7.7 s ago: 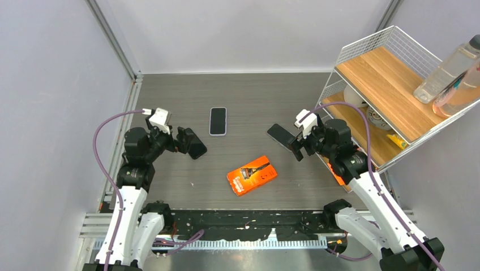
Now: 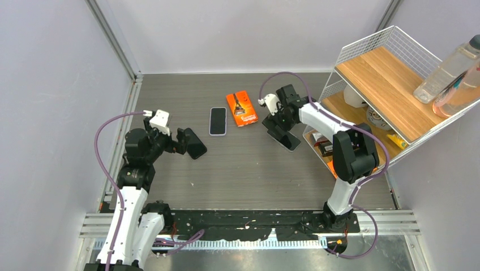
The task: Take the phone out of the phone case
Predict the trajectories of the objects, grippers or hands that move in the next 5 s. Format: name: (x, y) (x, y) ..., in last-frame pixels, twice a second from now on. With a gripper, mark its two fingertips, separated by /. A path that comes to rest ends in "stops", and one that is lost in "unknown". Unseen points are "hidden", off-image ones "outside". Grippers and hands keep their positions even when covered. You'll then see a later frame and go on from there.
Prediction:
black phone in clear case: (284, 138) (284, 138) (284, 138) (284, 138) (282, 139) (277, 141) (270, 143) (259, 142) (247, 137) stops
robot's left gripper: (168, 128)/(189, 135) (168, 128)/(189, 135) (168, 128)/(189, 135) (168, 128)/(190, 135) (169, 128)/(190, 135) (171, 130)/(191, 134) (182, 131)/(200, 134) (202, 125)/(217, 129) (224, 122)/(234, 121) (235, 133)/(241, 131) (242, 132)/(243, 131)
robot's right gripper: (276, 137)/(288, 123) (279, 143)/(290, 130) (279, 146)/(290, 133) (280, 146)/(289, 134) (279, 146)/(288, 134) (274, 149)/(283, 137) (267, 151)/(276, 138) (258, 151)/(266, 137) (247, 147)/(252, 129) (247, 143)/(254, 124) (247, 142)/(253, 123)

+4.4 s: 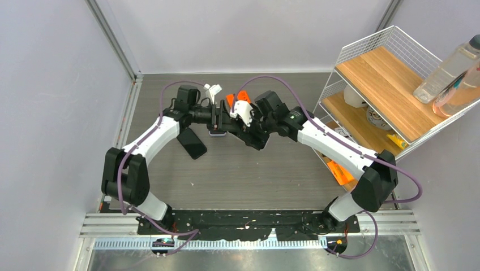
black phone in clear case: (247, 135) (247, 134) (242, 135) (232, 138) (232, 142) (234, 142) (235, 143) (236, 144) (237, 144) (240, 144) (244, 144)
robot's left gripper: (233, 131)/(240, 129) (242, 132)/(243, 131) (237, 133)/(238, 134) (226, 137)/(226, 139) (226, 143)/(226, 145) (227, 139)/(228, 144) (227, 125)/(232, 139) (230, 131)/(232, 136) (233, 135)/(234, 137) (236, 135)/(236, 136) (239, 134)/(238, 135)
robot's right gripper: (247, 144)/(254, 125) (247, 142)/(253, 123) (247, 142)/(255, 120) (249, 142)/(254, 119) (245, 152)/(244, 138) (244, 151)/(243, 148) (245, 151)/(245, 149) (246, 151)/(246, 149) (248, 152)/(248, 150) (252, 151)/(252, 148) (255, 149)/(255, 146)

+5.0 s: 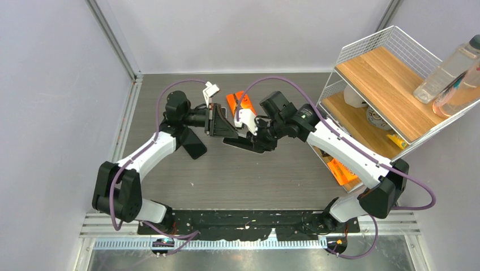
black phone in clear case: (244, 144) (247, 144) (251, 144) (251, 144) (247, 145) (243, 145) (240, 145) (239, 146) (239, 147) (238, 150) (235, 155)
robot's left gripper: (239, 134)/(239, 135) (241, 135)/(240, 135) (242, 137)/(242, 135) (242, 137)/(241, 136) (233, 138)/(235, 142) (221, 142)/(222, 158) (222, 144)/(223, 156) (224, 148)/(225, 156) (226, 153)/(226, 155) (223, 156)/(222, 159) (220, 162)/(218, 165)
robot's right gripper: (255, 149)/(255, 146) (258, 149)/(259, 147) (261, 148)/(261, 146) (260, 149)/(261, 146) (254, 150)/(254, 147) (253, 151)/(253, 148) (251, 154)/(251, 152) (251, 154)/(250, 152) (251, 153)/(251, 151) (249, 157)/(248, 154) (247, 162)/(247, 160)

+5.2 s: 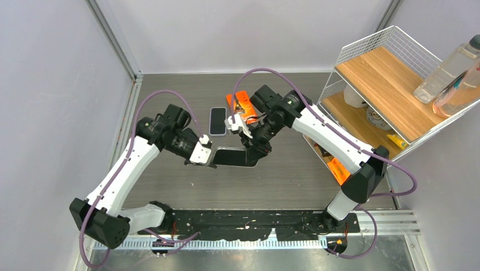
black phone in clear case: (235, 156) (234, 155) (234, 154) (234, 154) (237, 158) (237, 158) (239, 157) (242, 157) (245, 156) (248, 154) (250, 154)
robot's left gripper: (219, 163)/(218, 166) (218, 159)/(216, 163) (216, 153)/(216, 156) (214, 141)/(212, 158) (215, 138)/(214, 163) (224, 143)/(225, 154) (227, 149)/(227, 150) (231, 148)/(231, 150) (234, 145)/(233, 146) stops
robot's right gripper: (247, 163)/(246, 161) (247, 166)/(246, 163) (247, 162)/(246, 159) (246, 161)/(246, 158) (250, 164)/(249, 161) (249, 163)/(249, 161) (251, 163)/(250, 160) (254, 163)/(254, 160) (257, 160)/(257, 158) (259, 160)/(259, 157) (261, 159)/(261, 156)

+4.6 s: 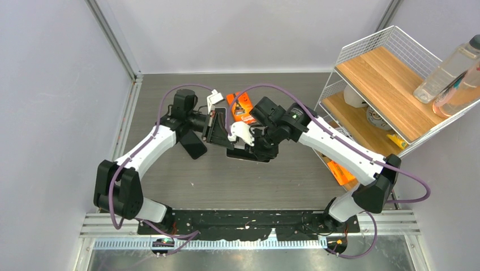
black phone in clear case: (248, 154) (250, 154) (252, 153) (248, 153) (244, 150) (244, 146) stops
robot's left gripper: (235, 145)/(234, 145) (236, 144)/(236, 144) (238, 145)/(238, 145) (237, 146)/(237, 146) (221, 127)/(223, 140) (215, 142)/(214, 160) (218, 145)/(217, 160) (220, 144)/(218, 159) stops

